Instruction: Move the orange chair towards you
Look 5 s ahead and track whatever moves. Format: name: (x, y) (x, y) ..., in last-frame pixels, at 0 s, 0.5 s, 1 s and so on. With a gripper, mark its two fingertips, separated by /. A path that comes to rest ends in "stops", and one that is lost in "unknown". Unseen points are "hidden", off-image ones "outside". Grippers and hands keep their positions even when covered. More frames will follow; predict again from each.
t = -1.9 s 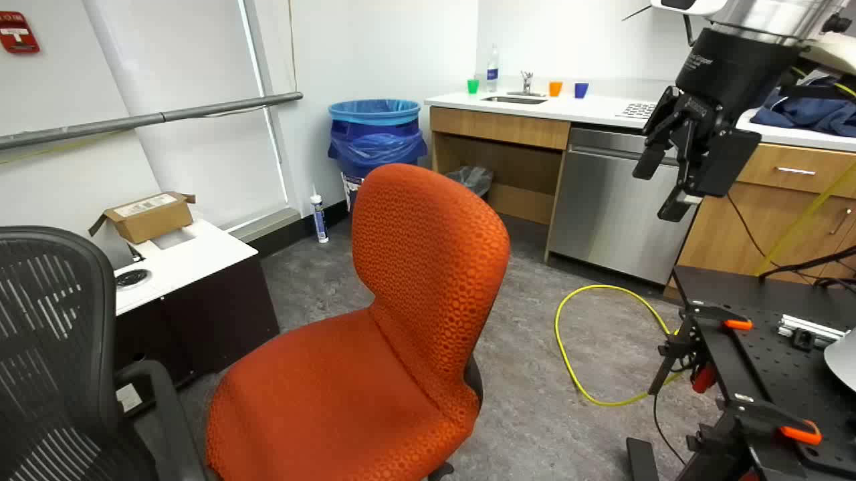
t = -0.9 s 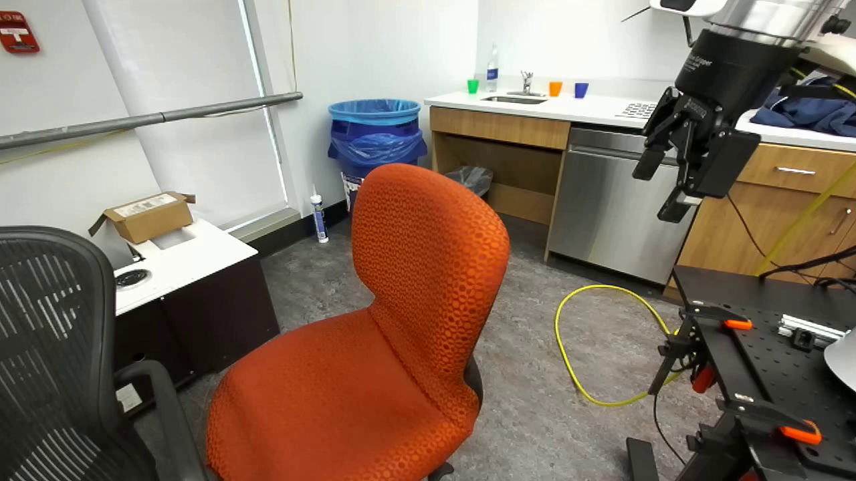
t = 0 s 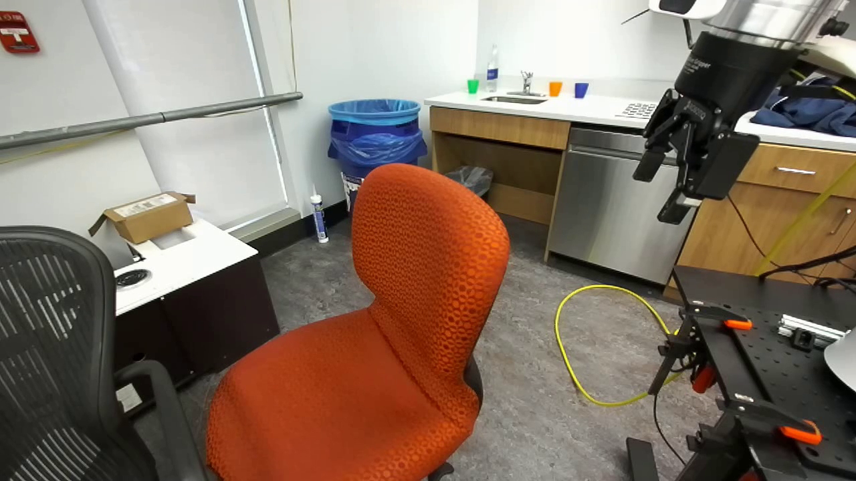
gripper: (641, 179)/(666, 218) (652, 182)/(677, 223) (652, 171)/(677, 216) (564, 180)/(576, 220) (479, 174)/(481, 209) (411, 164)/(410, 198) (404, 192)/(399, 220) (401, 198)/(392, 223) (401, 198)/(391, 222) (397, 211)/(390, 238) (403, 220)/(395, 244)

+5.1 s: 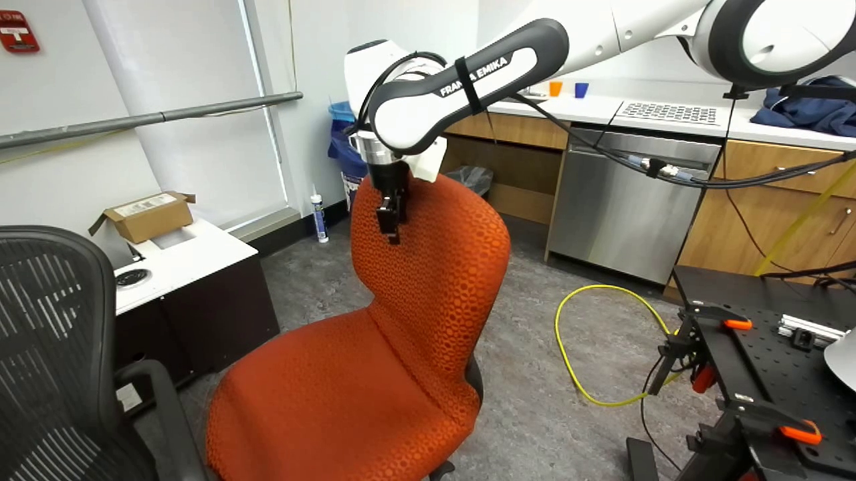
orange chair: (376, 343) (376, 343) (376, 343) (376, 343) (379, 343) (396, 343) (416, 343) (421, 343) stops
gripper: (404, 221)/(396, 242) (405, 226)/(402, 232) (412, 239)/(412, 239) (421, 230)/(421, 230) (431, 222)/(430, 222) (451, 223)/(451, 223) (476, 225)/(475, 225) (488, 231)/(488, 231) (487, 234)/(486, 234) (448, 182)/(430, 193) (419, 197)/(412, 203)

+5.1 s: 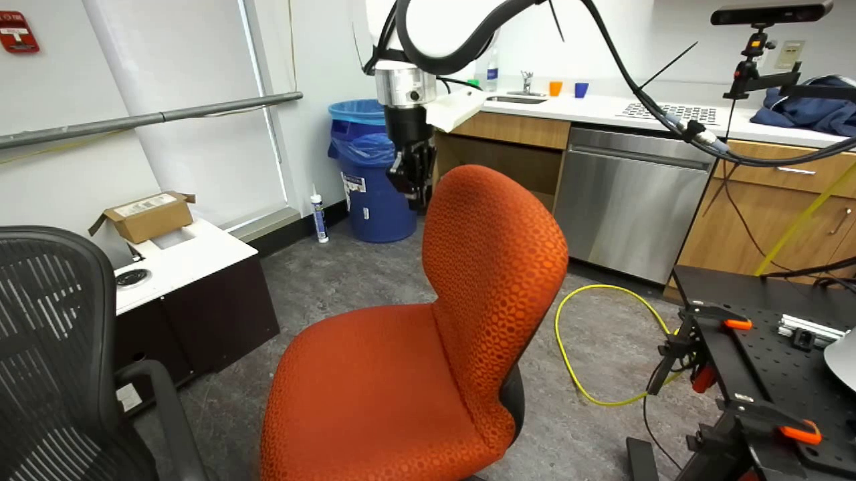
gripper: (420, 204)/(416, 209) (448, 233)/(447, 233) (481, 238)/(481, 238) (504, 233)/(504, 233) (508, 235)/(508, 235) (510, 237)/(510, 237) (513, 234)/(512, 234) (516, 228)/(516, 228) (520, 222)/(520, 222) (549, 209)/(548, 210) (558, 204)/(555, 209)

